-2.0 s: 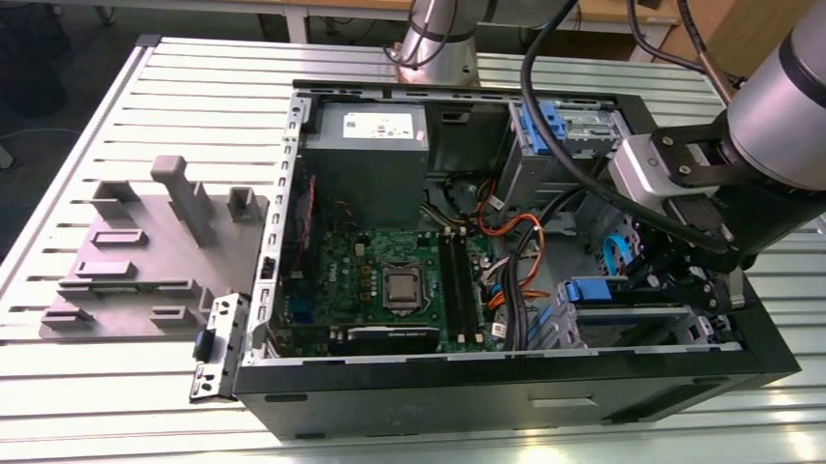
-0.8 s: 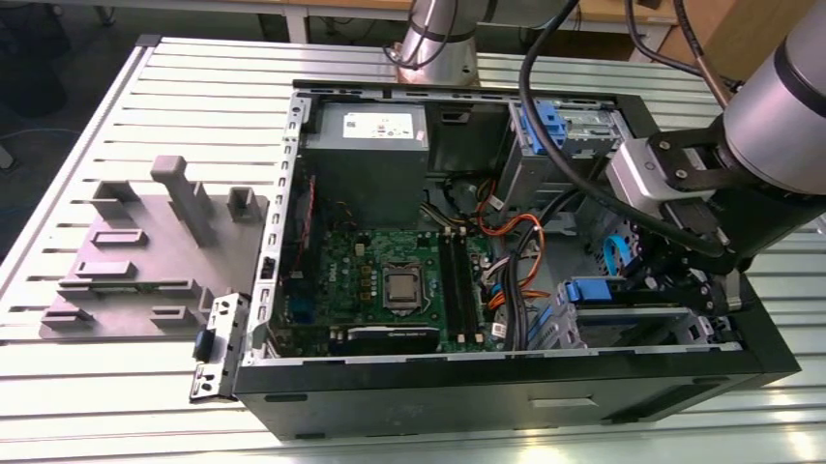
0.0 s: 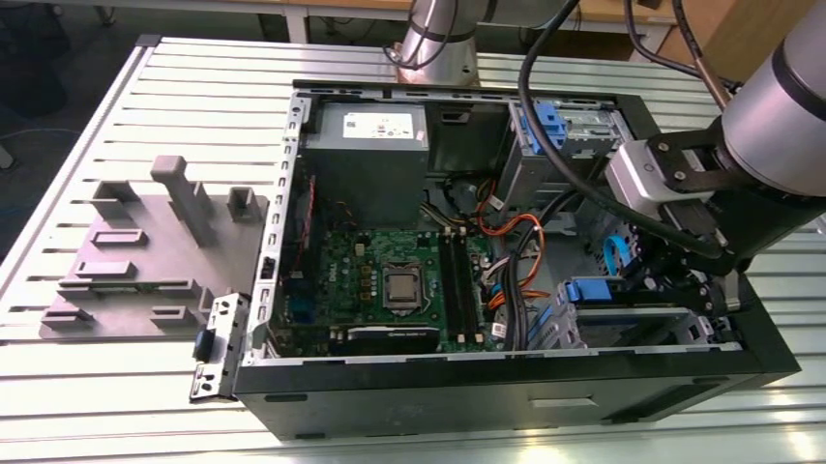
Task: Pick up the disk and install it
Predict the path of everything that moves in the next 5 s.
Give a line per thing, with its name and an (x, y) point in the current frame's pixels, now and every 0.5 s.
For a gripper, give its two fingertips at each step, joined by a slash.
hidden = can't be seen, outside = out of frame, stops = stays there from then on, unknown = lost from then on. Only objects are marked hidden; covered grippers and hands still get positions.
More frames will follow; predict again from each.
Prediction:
gripper: (647, 278)/(649, 284) (646, 278)/(649, 284) (646, 279)/(649, 285) (645, 279)/(648, 285) (644, 276)/(649, 289) (644, 276)/(650, 289) (648, 271)/(654, 284) (654, 264)/(660, 278) stops

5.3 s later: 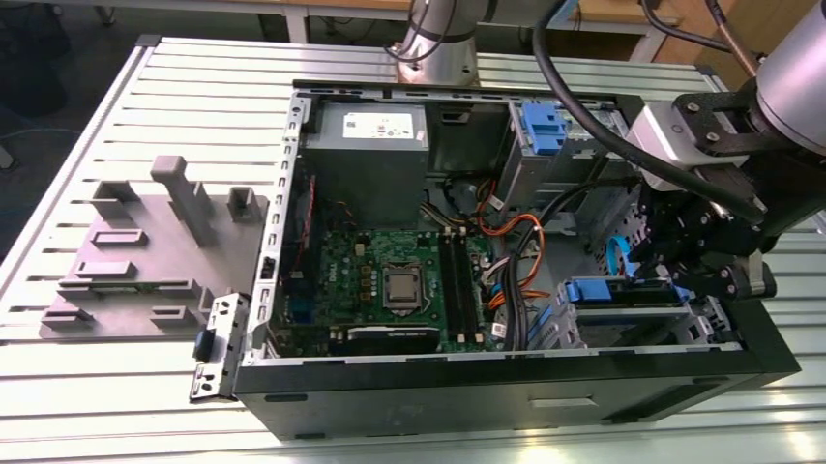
gripper: (651, 260)/(658, 273) (651, 260)/(658, 273) (656, 260)/(663, 273) (661, 260)/(668, 273) (665, 259)/(671, 273) (663, 260)/(670, 274) (658, 260)/(665, 274) (659, 260)/(666, 274) (668, 259)/(675, 273) (676, 258)/(683, 272) (679, 257)/(685, 271)

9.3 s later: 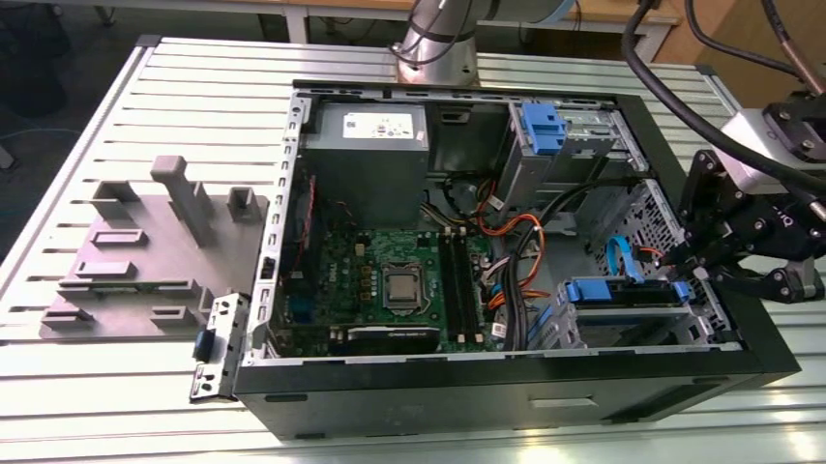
gripper: (685, 261)/(693, 274) (684, 263)/(691, 276) (684, 263)/(691, 276) (683, 263)/(691, 276) (684, 264)/(690, 276) (685, 267)/(688, 273) (688, 264)/(691, 270) (688, 262)/(691, 268) (682, 260)/(685, 266) (671, 260)/(674, 266) (669, 261)/(672, 267)

